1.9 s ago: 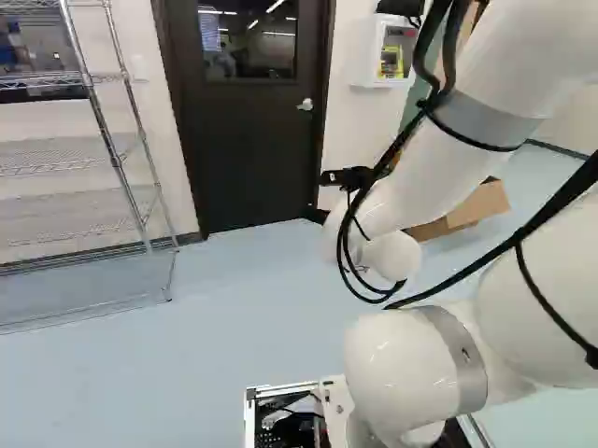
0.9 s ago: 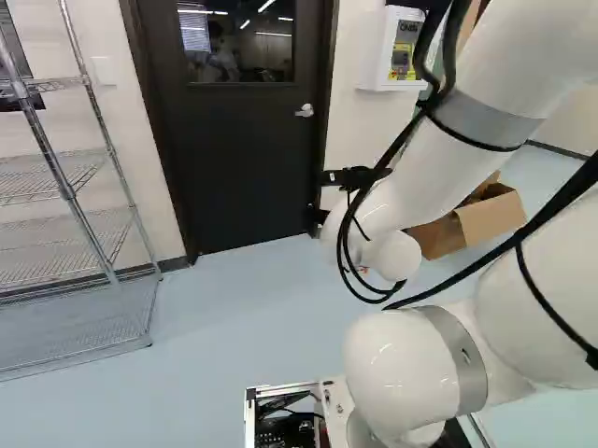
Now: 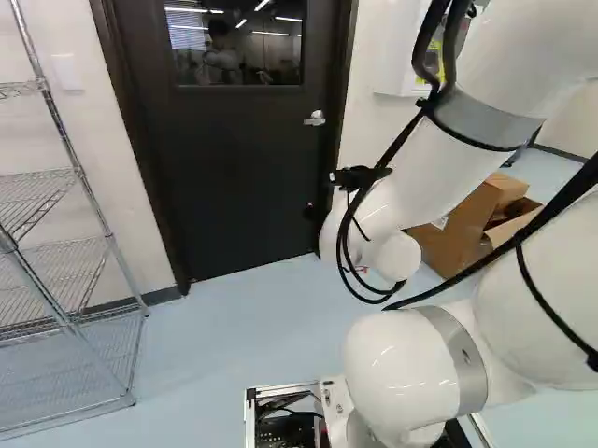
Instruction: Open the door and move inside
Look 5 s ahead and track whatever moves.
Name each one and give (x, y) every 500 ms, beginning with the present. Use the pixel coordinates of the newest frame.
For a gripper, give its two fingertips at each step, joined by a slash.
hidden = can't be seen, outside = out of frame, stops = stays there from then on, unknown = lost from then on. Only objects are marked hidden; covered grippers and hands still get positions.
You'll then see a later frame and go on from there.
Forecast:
dark door with window: (243, 111) (245, 117) (241, 125) (234, 134) stops
robot's right gripper: (310, 203)/(350, 201) (310, 203)/(350, 201) (310, 203)/(350, 201) (310, 203)/(350, 201) (310, 201)/(350, 199) (307, 186)/(347, 184) (303, 170)/(343, 168) (303, 157)/(343, 156) (302, 145)/(342, 144) (303, 133)/(343, 133) (301, 129)/(342, 129)

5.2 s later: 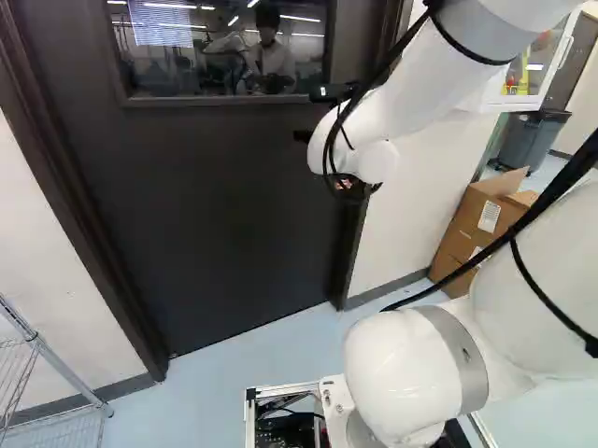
robot's right gripper: (300, 128)/(340, 128) (298, 131)/(338, 131) (295, 142)/(333, 141) (294, 153)/(332, 152) (294, 163)/(331, 162) (294, 172)/(330, 171) (297, 171)/(334, 170) (298, 162)/(337, 160) (299, 151)/(338, 150) (299, 139)/(340, 138) (302, 128)/(342, 128)

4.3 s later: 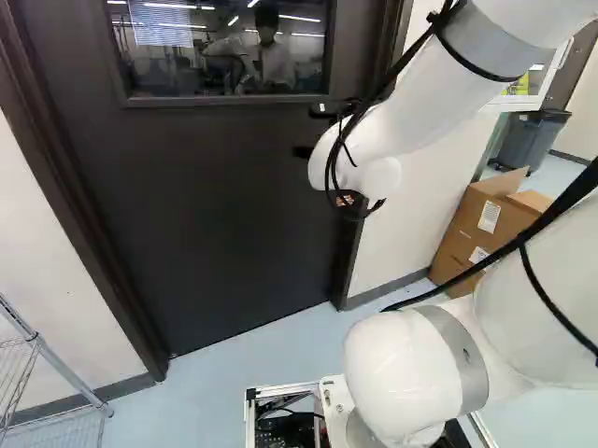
robot's right gripper: (299, 144)/(339, 143) (301, 131)/(341, 131) (305, 126)/(345, 127) (304, 134)/(343, 134) (304, 145)/(341, 145) (303, 155)/(339, 154) (302, 164)/(338, 164) (304, 165)/(339, 165) (302, 160)/(336, 161) (299, 155)/(331, 156) (291, 154)/(322, 153)

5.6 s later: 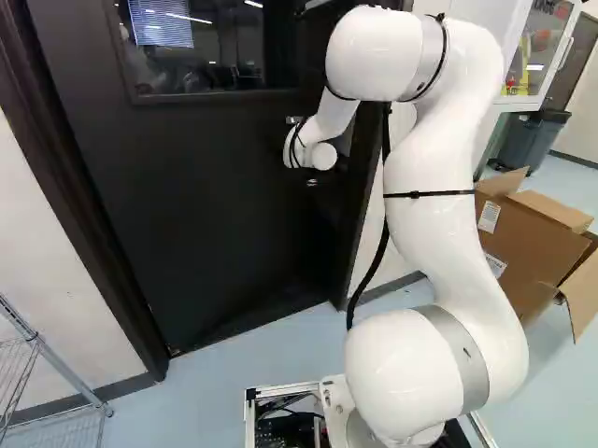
dark door with window: (220, 132) (216, 131) (215, 131) (212, 131) (208, 130) (204, 129) stops
robot's right gripper: (283, 150)/(312, 149) (277, 150)/(306, 148) (264, 154)/(293, 150) (250, 156)/(278, 149) (243, 156)/(271, 149) (242, 160)/(271, 152) (243, 164)/(273, 156) (247, 169)/(278, 161) (252, 174)/(285, 164) (258, 177)/(293, 167) (267, 181)/(304, 173)

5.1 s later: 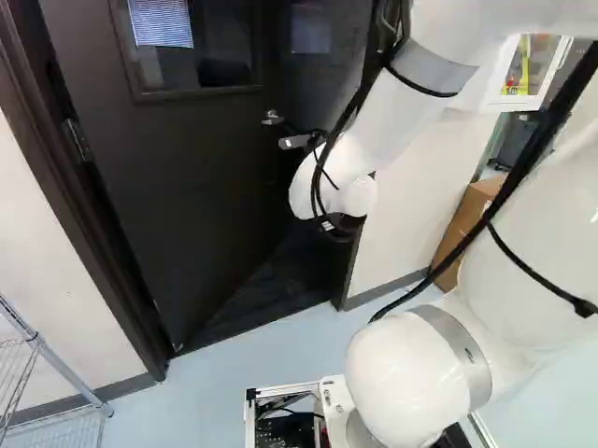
dark door with window: (201, 129) (201, 129) (201, 129) (204, 129) (219, 129) (235, 130) (239, 132) (242, 136) (246, 140) (251, 145) (252, 146)

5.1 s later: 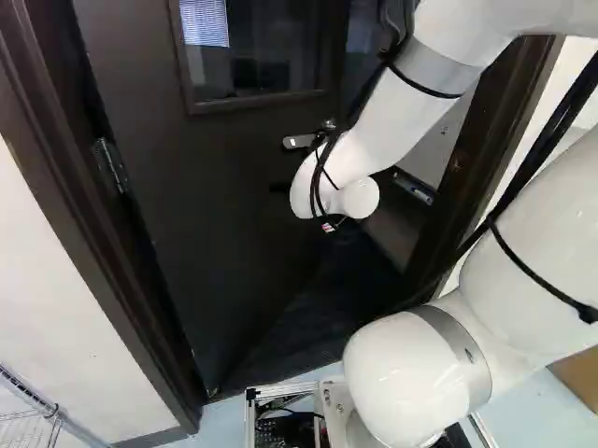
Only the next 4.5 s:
dark door with window: (252, 146) (252, 146) (246, 145) (231, 142) (217, 141) (205, 140) (190, 139) (172, 139) (152, 140) (135, 141)
robot's right gripper: (274, 181)/(312, 175) (269, 175)/(305, 172) (255, 172)/(291, 169) (241, 170)/(277, 165) (228, 168)/(263, 162) (214, 169)/(249, 161) (200, 171)/(233, 159) (185, 174)/(218, 159) (172, 175)/(204, 158) (164, 175)/(196, 157)

